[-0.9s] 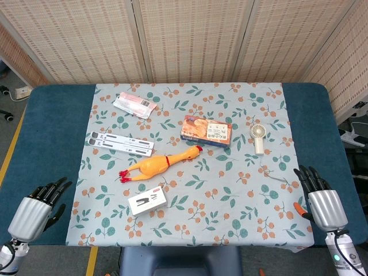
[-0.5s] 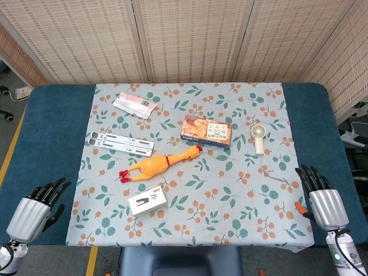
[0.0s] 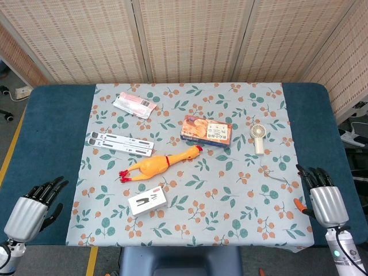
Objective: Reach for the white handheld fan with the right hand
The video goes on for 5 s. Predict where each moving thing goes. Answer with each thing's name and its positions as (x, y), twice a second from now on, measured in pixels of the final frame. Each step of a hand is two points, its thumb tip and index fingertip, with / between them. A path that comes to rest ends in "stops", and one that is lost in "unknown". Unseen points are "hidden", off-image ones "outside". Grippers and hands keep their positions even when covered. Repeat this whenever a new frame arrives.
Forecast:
right robot hand: (295, 200)/(297, 165) (302, 177)/(302, 151) (286, 168)/(284, 148) (273, 162)/(269, 145) (268, 158)/(264, 141) (265, 155)/(263, 139) (264, 155)/(261, 139) stops

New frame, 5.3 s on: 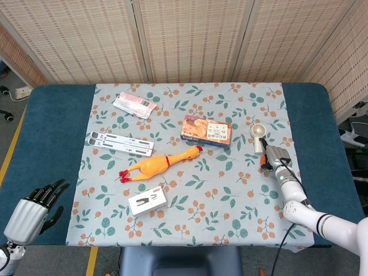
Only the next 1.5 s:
robot's right hand: (265, 164) (268, 164) (268, 163) (276, 165)

